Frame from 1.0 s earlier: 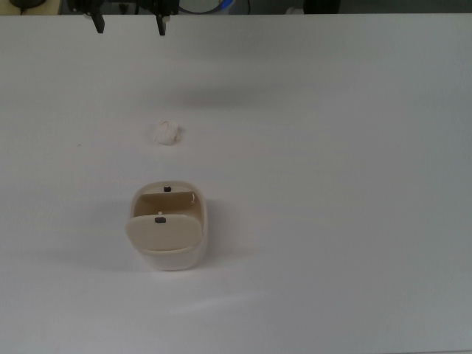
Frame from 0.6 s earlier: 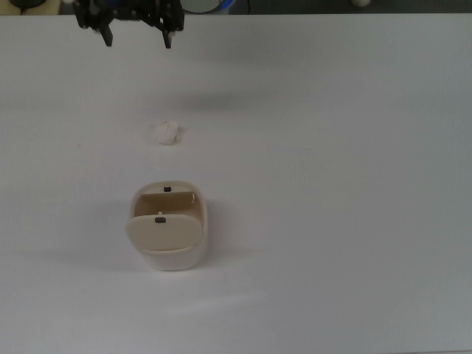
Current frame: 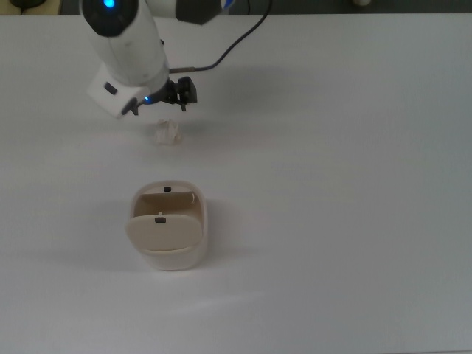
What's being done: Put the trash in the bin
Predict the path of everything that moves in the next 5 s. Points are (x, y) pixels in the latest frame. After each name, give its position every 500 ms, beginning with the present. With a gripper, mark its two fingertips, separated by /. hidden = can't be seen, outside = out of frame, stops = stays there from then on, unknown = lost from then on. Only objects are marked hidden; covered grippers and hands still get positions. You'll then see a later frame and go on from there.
crumpled white paper ball: (167, 133) (167, 133) (170, 133) (161, 132) (167, 184) hidden hidden hidden hidden hidden hidden
gripper: (134, 113)/(177, 110) (157, 137)/(194, 132) (164, 138)/(182, 135) (149, 137)/(170, 135) (149, 187)/(171, 185) (149, 215)/(185, 211) (135, 162)/(188, 157) (119, 66)/(175, 65) (116, 49)/(173, 50) (106, 44)/(163, 46) (104, 40)/(161, 42)

